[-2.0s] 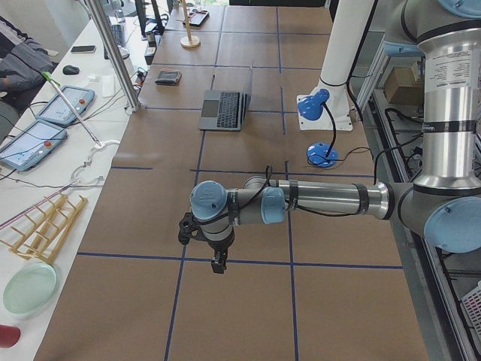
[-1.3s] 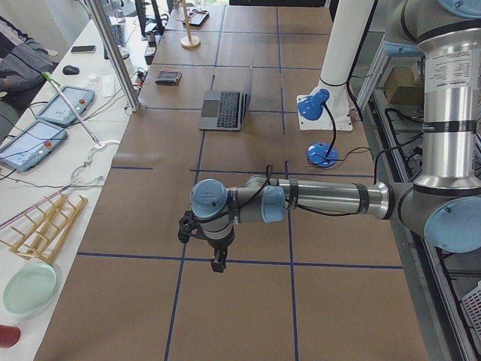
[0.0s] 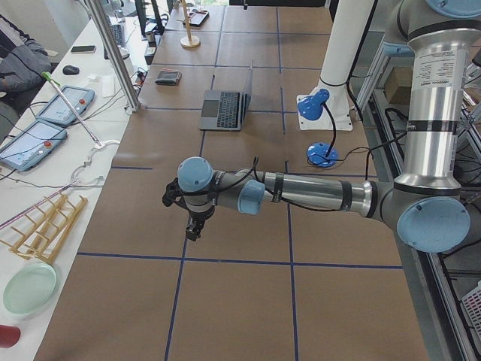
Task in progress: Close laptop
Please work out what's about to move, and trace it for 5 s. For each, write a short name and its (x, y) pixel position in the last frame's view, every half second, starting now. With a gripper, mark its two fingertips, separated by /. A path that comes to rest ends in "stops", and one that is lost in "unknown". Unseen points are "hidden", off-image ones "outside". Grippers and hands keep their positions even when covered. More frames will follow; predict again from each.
left gripper: (191, 241)/(192, 238) (203, 224)/(204, 222) (220, 207)/(221, 205) (236, 187)/(237, 185) (251, 168)/(252, 166) (261, 150)/(262, 148) (268, 134)/(269, 132) (268, 126)/(269, 124) (268, 118)/(269, 115) (267, 111)/(268, 109) (264, 109)/(265, 106)
right gripper: (245, 10)/(246, 8) (245, 21)/(246, 19) (248, 29)/(249, 28) (253, 37)/(254, 35) (260, 47)/(261, 46) (265, 56)/(266, 54) (267, 61)/(267, 60) (265, 64)/(265, 63) (262, 67)/(263, 65) (260, 69)/(261, 68) (258, 70)/(259, 68)

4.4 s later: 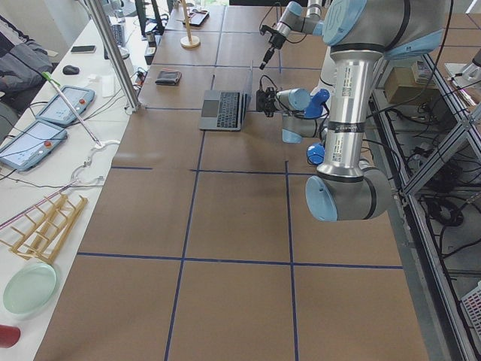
left gripper: (268, 111)/(268, 109) (265, 109)/(265, 107) (262, 107)/(263, 105) (259, 105)/(260, 103) (251, 104)/(252, 102) (244, 103)/(244, 101) (233, 105)/(234, 103) (220, 109)/(221, 107) (213, 119)/(214, 117) (211, 128)/(212, 125) (214, 138)/(215, 136)
right gripper: (261, 69)/(262, 68) (258, 69)/(259, 68) (256, 70)/(257, 68) (254, 70)/(254, 68) (247, 70)/(248, 68) (240, 69)/(241, 68) (231, 72)/(231, 70) (220, 76)/(220, 75) (214, 85)/(215, 83) (214, 80)/(215, 78) (220, 61)/(221, 60)

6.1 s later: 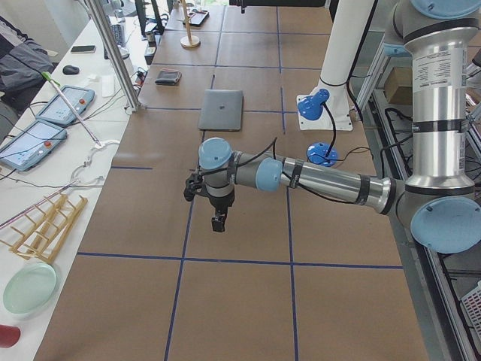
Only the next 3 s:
left gripper: (218, 232)/(219, 229) (227, 246)/(227, 243) (235, 260)/(236, 258) (242, 272)/(242, 269) stops

